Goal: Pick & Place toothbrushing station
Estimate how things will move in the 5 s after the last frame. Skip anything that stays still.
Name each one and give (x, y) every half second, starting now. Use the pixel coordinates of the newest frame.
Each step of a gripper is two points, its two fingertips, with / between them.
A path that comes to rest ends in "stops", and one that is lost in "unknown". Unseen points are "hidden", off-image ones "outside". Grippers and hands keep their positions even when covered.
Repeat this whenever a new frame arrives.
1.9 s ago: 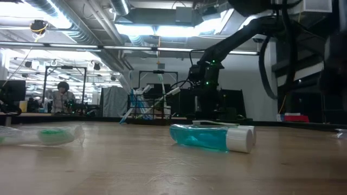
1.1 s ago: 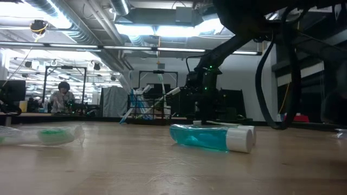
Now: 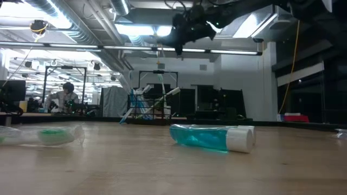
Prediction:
green and white toothbrush: (161, 56) (159, 66) (166, 79) (166, 90) (169, 93) (169, 95) stops
plastic-wrapped green toothbrush: (37, 136) (37, 136) (37, 136) (37, 136) (37, 136) (37, 136) (37, 136) (37, 136) (36, 136) (36, 136) (53, 117)
robot's left gripper: outside outside outside outside outside outside outside outside (34, 64)/(29, 60) (76, 130)/(63, 128) (78, 139)/(78, 139)
robot's right gripper: (160, 45)/(160, 45) (159, 45)/(159, 45) (166, 63)/(166, 63) (165, 70)/(165, 70) (169, 80)/(169, 80) (169, 79)/(171, 83) (173, 57)/(172, 65) (207, 27)/(205, 39) (221, 2)/(218, 18) outside/(226, 8) outside/(229, 8)

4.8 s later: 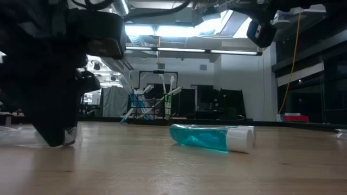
plastic-wrapped green toothbrush: (36, 136) (78, 87) (114, 51) (138, 45) (150, 48) (153, 59) (160, 65) (167, 71) (171, 75) (172, 76) (171, 82)
robot's left gripper: (67, 144)/(56, 145) (138, 81)/(138, 81) (126, 18)/(126, 18) (122, 37)/(122, 37) (170, 12)/(170, 12) (169, 22)/(169, 22) (178, 45)/(178, 45) (179, 49)/(179, 49) (175, 46)/(175, 46) (176, 45)/(176, 45) (180, 56)/(180, 56)
robot's right gripper: outside/(229, 8) outside/(228, 8) outside/(225, 6) outside/(224, 7) outside/(225, 2) outside outside outside/(223, 2) stops

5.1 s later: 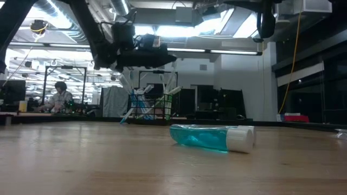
plastic-wrapped green toothbrush: (170, 84) (169, 92) (169, 94) (169, 94) (170, 94) (169, 94) (169, 94) (169, 95) (168, 95) (168, 92) (167, 87)
robot's left gripper: (177, 57)/(177, 57) (172, 70)/(172, 70) (171, 75)/(174, 73) (170, 62)/(175, 59) (170, 73)/(173, 73) (179, 84)/(182, 85) (177, 91)/(180, 92) (178, 90)/(179, 90) (182, 86)/(182, 86) (185, 76)/(186, 76) (182, 64)/(182, 64)
robot's right gripper: outside/(223, 2) outside/(224, 2) outside outside outside outside outside outside stops

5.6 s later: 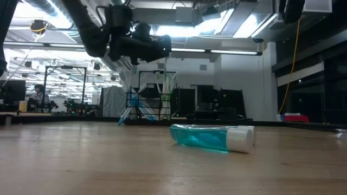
plastic-wrapped green toothbrush: (165, 81) (166, 89) (166, 96) stops
robot's left gripper: (168, 55)/(169, 55) (169, 62)/(169, 62) (166, 59)/(172, 57) (173, 15)/(177, 12) (168, 31)/(167, 23) (232, 86)/(232, 82) (242, 107)/(240, 105) (211, 121)/(205, 118) (213, 120)/(209, 119) (227, 112)/(223, 108) (244, 114)/(243, 114)

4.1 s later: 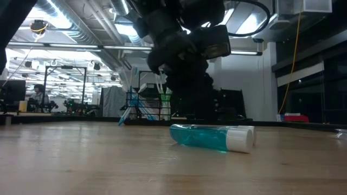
small blue mouthwash bottle: (222, 134) (222, 134) (222, 134) (222, 134) (220, 134) (221, 114) (214, 81) (184, 73) (154, 65) (150, 67) (152, 70)
robot's left gripper: (213, 120)/(209, 119) (234, 108)/(231, 104) (246, 116)/(245, 117) (254, 126)/(254, 127) (249, 139)/(249, 142) (243, 141)/(243, 142) (228, 58)/(232, 57) (166, 42)/(171, 41) (146, 50)/(151, 49) (150, 65)/(154, 63) (153, 65)/(157, 63)

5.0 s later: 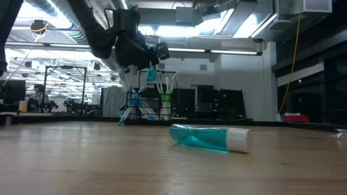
small blue mouthwash bottle: (152, 70) (155, 70) (157, 70) (155, 69) (154, 69) (153, 73) (151, 89) (151, 94) (151, 94) (151, 94) hidden
robot's left gripper: (153, 65)/(157, 63) (157, 69)/(161, 68) (160, 64)/(165, 63) (157, 61)/(162, 60) (155, 61)/(160, 61) (155, 61)/(161, 60) (155, 57)/(162, 56) (154, 40)/(162, 39) (156, 28)/(161, 22) (155, 69)/(153, 63) (200, 107)/(188, 105)

